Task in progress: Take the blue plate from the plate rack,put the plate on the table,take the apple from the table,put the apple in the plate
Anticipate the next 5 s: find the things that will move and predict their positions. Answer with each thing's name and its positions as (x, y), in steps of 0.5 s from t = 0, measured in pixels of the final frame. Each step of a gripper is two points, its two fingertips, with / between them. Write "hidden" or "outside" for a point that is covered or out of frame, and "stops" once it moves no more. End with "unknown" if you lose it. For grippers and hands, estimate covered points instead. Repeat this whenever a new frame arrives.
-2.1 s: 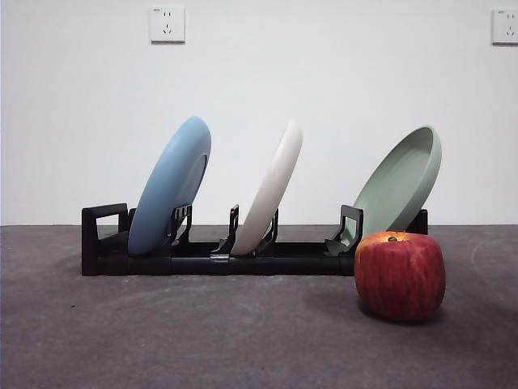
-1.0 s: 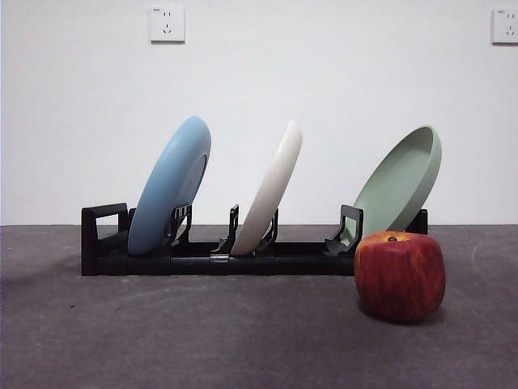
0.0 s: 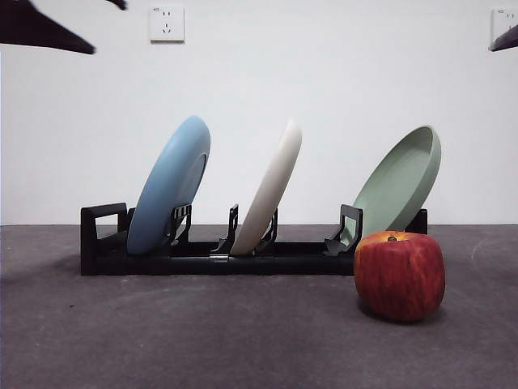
blue plate: (170, 186) (170, 186) (170, 186) (170, 177) (175, 108) (149, 23) (154, 54) (168, 157) (179, 273) (202, 306) (202, 310)
left gripper: (94, 52)/(125, 8) (150, 95)/(184, 70) (172, 142)/(211, 126) (191, 127)/(209, 127) (190, 67)/(207, 70) outside outside (240, 117)/(238, 134) (240, 272)/(238, 291) (251, 278)/(271, 299) (227, 165)/(285, 201)
right gripper: (453, 0)/(490, 50) (453, 0)/(490, 50) (453, 0)/(490, 50) (453, 0)/(490, 50) (453, 0)/(490, 50) (453, 0)/(490, 50) (453, 0)/(490, 51) (453, 0)/(491, 51) (453, 0)/(493, 55) (446, 4)/(494, 66) (405, 66)/(467, 112)

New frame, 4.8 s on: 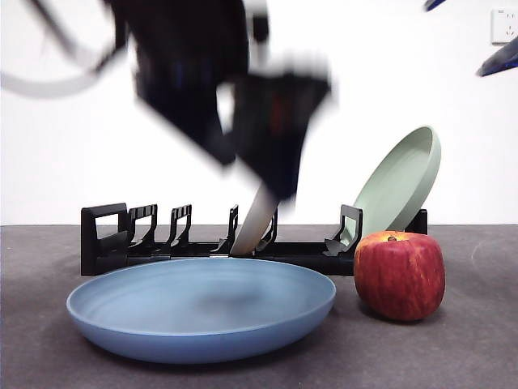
red apple: (400, 276) (400, 276) (396, 272) (270, 184) (215, 247) (217, 272) (206, 274) stops
left gripper: (227, 165)/(285, 201) outside outside outside outside outside outside outside (134, 54)/(139, 47) (130, 93)/(138, 83) (70, 35)/(76, 27)
right gripper: (426, 9)/(478, 75) (371, 163)/(450, 176) (356, 286)/(429, 267) (227, 184)/(304, 191) (172, 254)/(251, 246) (171, 275)/(257, 263) (165, 109)/(253, 138) outside (421, 14)/(426, 21) (405, 89)/(411, 99) (405, 89)/(411, 99)

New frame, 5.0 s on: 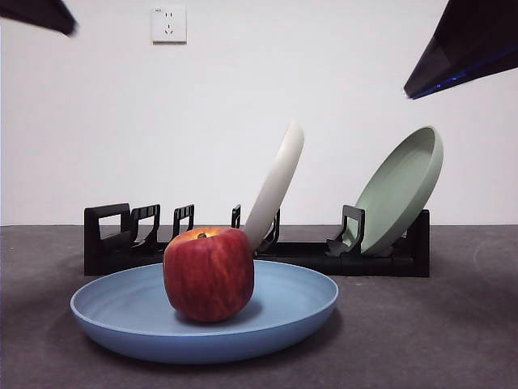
right gripper: (405, 89)/(411, 99) (405, 89)/(411, 99) (405, 89)/(411, 99) (405, 89)/(411, 99) (469, 52)/(474, 60) outside outside outside outside outside outside

